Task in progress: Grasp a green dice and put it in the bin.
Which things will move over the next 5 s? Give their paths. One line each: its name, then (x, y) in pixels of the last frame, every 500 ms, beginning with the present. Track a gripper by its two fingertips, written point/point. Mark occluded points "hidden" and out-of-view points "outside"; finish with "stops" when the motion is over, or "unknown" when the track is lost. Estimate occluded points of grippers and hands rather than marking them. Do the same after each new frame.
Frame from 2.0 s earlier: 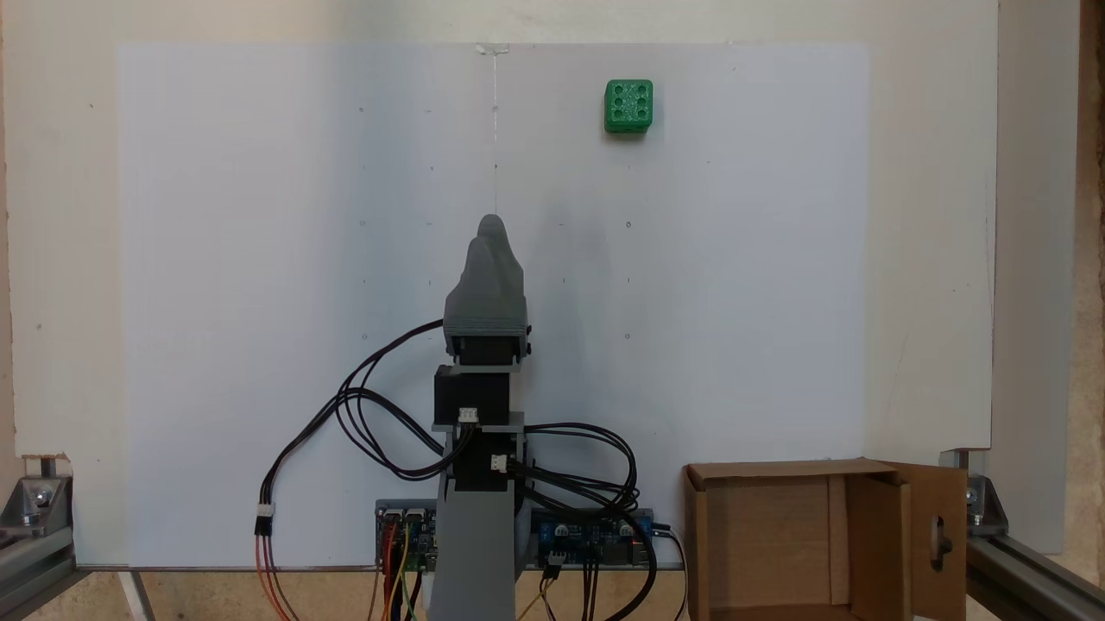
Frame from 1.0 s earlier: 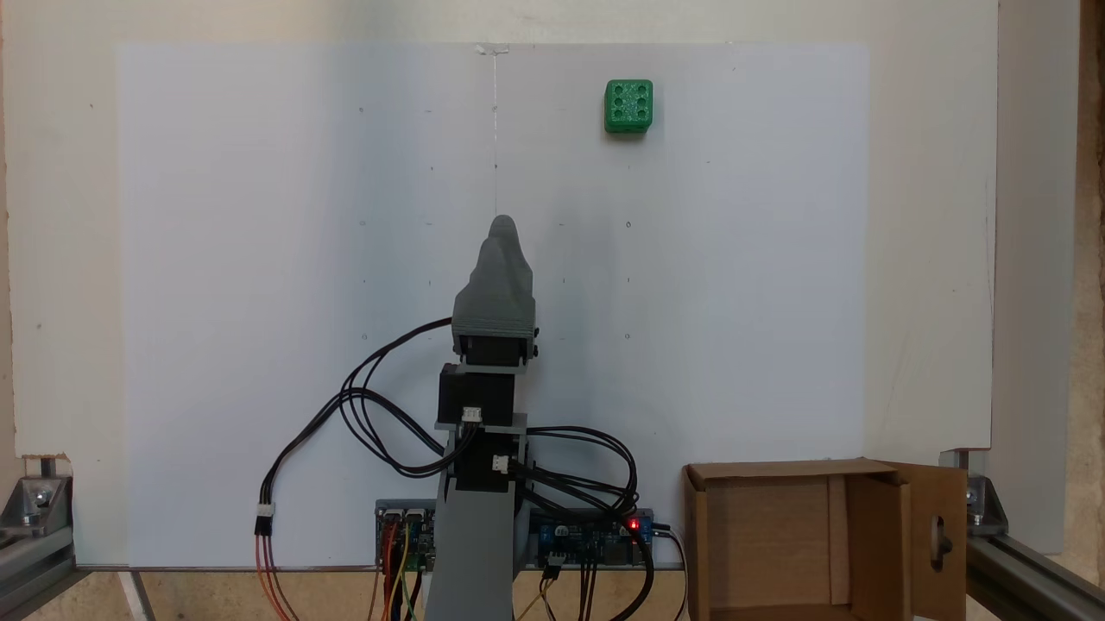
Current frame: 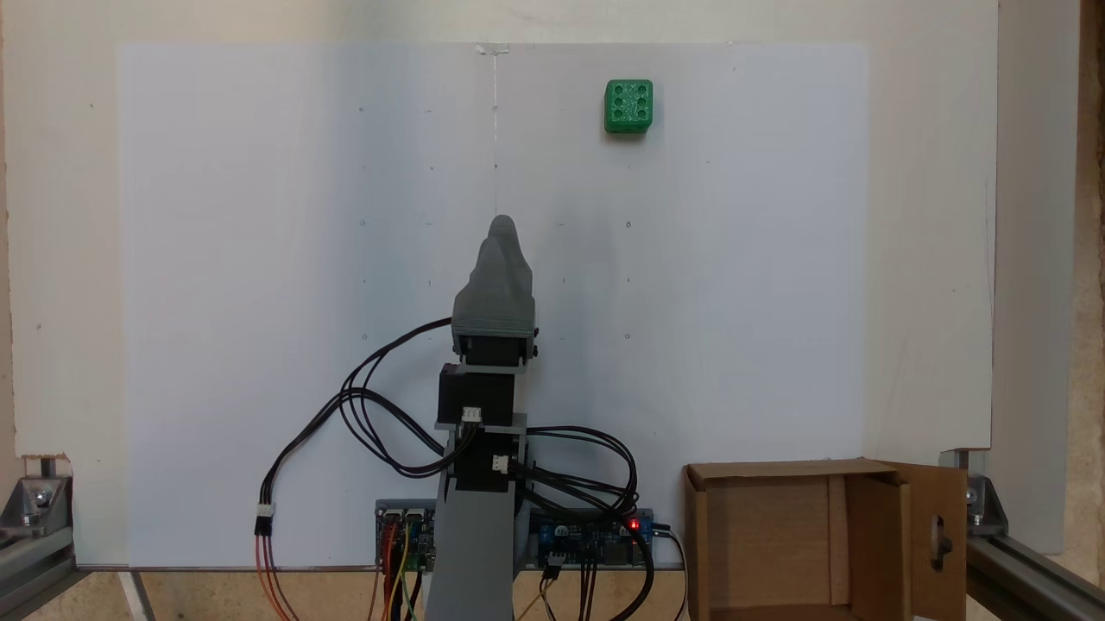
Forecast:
gripper: (492, 250)/(497, 239) (517, 168)/(517, 196) (528, 150)/(522, 211) (560, 139)/(539, 214) (641, 50)/(608, 126) (620, 73)/(615, 150) (630, 69)/(623, 145) (635, 49)/(629, 126) (632, 50)/(625, 124) (636, 37)/(627, 112) (637, 36)/(627, 109)

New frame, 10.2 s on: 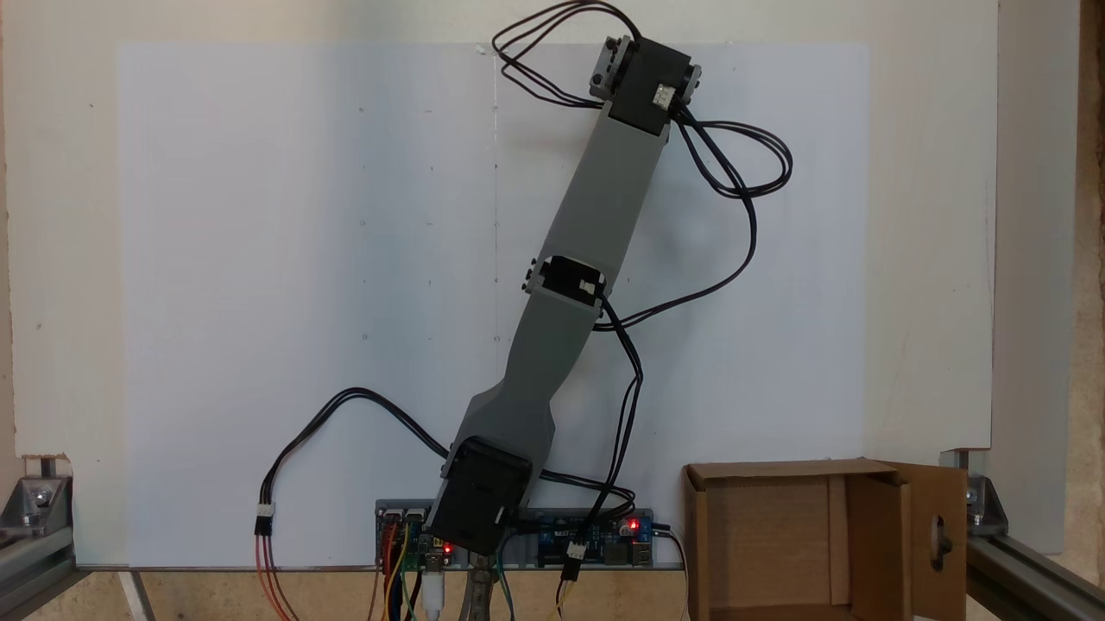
green dice: hidden hidden hidden hidden hidden hidden hidden hidden (784, 551) (763, 542) hidden
gripper: (637, 55)/(628, 118) (640, 53)/(631, 116) (641, 55)/(632, 114) (636, 80)/(631, 114) (631, 96)/(626, 130) (637, 116)/(629, 155) (755, 219)/(733, 251) (866, 428)/(829, 444) (828, 553)/(788, 557) (828, 543)/(769, 550) (970, 531)/(887, 519)

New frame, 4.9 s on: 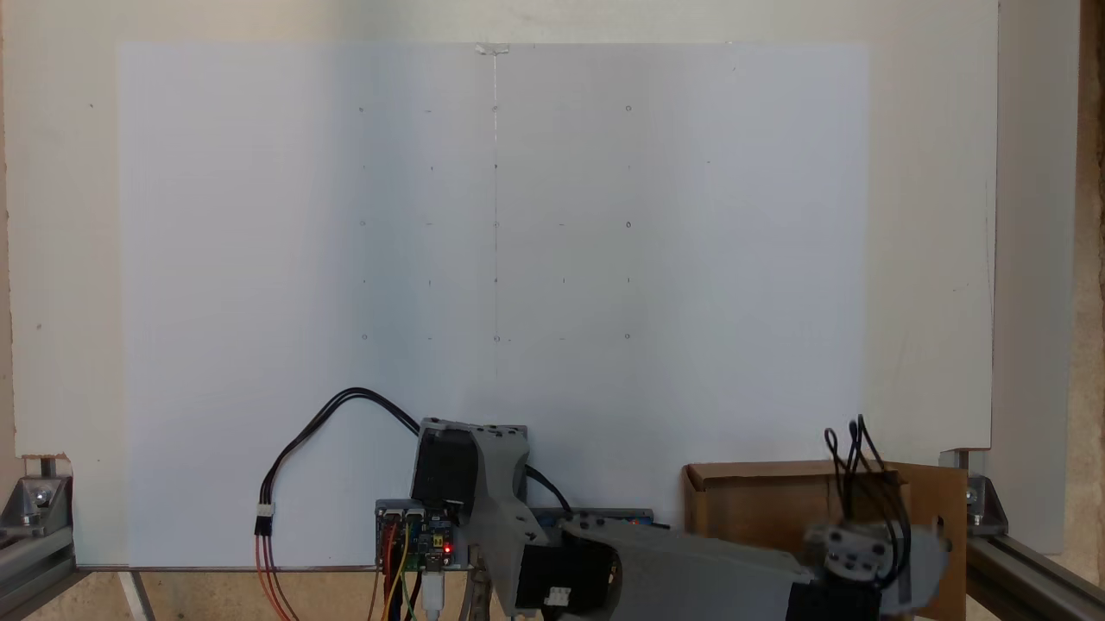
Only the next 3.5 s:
gripper: (946, 563)/(866, 552) (943, 267)/(860, 296) (611, 63)/(585, 136) (473, 94)/(476, 152) (476, 137)/(478, 163) (486, 182)/(488, 184) (487, 233)/(489, 225) (487, 254)/(488, 240)

